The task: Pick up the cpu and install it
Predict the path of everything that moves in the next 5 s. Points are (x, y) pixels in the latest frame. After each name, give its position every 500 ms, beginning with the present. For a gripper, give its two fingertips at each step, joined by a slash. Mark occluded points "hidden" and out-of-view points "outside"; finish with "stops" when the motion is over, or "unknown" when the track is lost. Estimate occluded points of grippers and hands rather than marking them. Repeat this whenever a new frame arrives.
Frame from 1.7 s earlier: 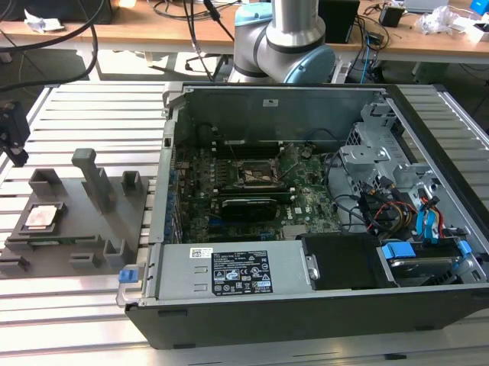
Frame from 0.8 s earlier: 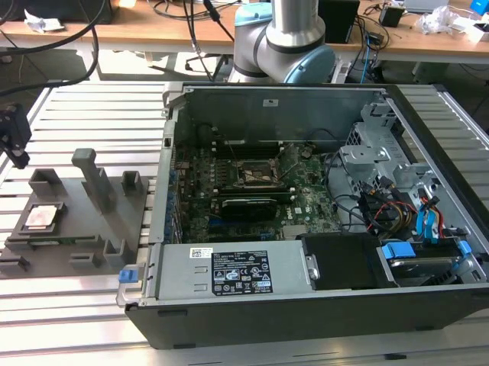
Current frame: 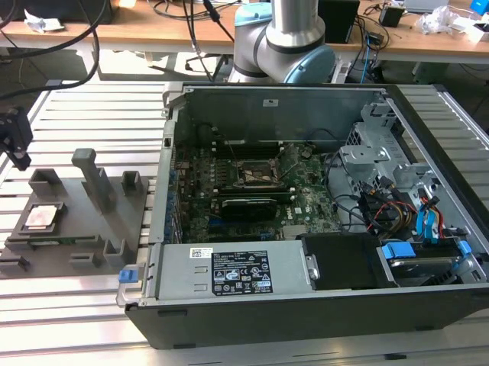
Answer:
gripper: (36, 181)/(4, 182) (37, 182)/(5, 183) (38, 183)/(6, 184) (39, 184)/(7, 185) (39, 185)/(7, 186) (40, 186)/(8, 187) (41, 187)/(9, 188) (41, 188)/(10, 188) (43, 190)/(12, 191) (45, 193)/(14, 193) (46, 194)/(15, 194)

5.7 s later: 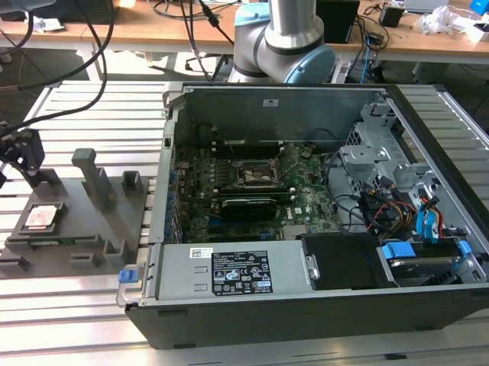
gripper: (47, 195)/(16, 196) (47, 198)/(16, 199) (48, 198)/(17, 200) (48, 199)/(17, 200) (49, 200)/(18, 201) (49, 200)/(18, 202) (50, 201)/(19, 203) stops

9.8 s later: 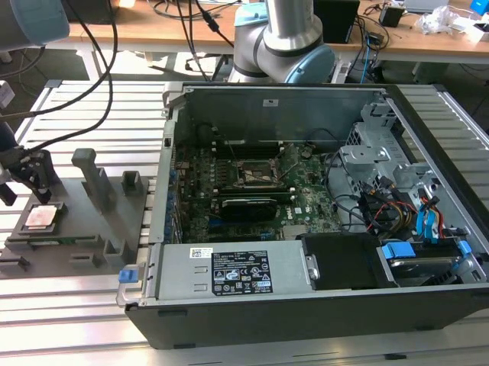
gripper: (56, 210)/(27, 212) (56, 210)/(27, 212) (57, 211)/(28, 213) (57, 211)/(28, 213) (58, 212)/(29, 214) (58, 213)/(29, 215) (59, 214)/(31, 216) (62, 216)/(33, 218) (64, 219)/(36, 220) (64, 221)/(36, 223) (64, 223)/(36, 225)

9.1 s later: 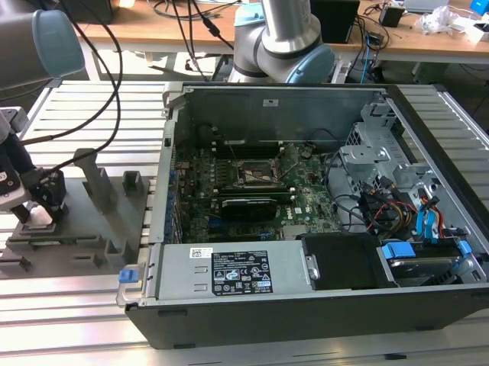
square silver CPU: (41, 215) (40, 214) (39, 213) (38, 212) (37, 211) (35, 209) (34, 207) (33, 205) (31, 203) (29, 201) (27, 199)
gripper: (66, 225)/(41, 227) (65, 223)/(40, 226) (64, 222)/(39, 225) (63, 222)/(38, 224) (62, 220)/(37, 223) (61, 219)/(36, 221) (60, 218)/(34, 220) (59, 216)/(33, 219) (58, 215)/(31, 217) (56, 212)/(29, 215) (55, 211)/(28, 213)

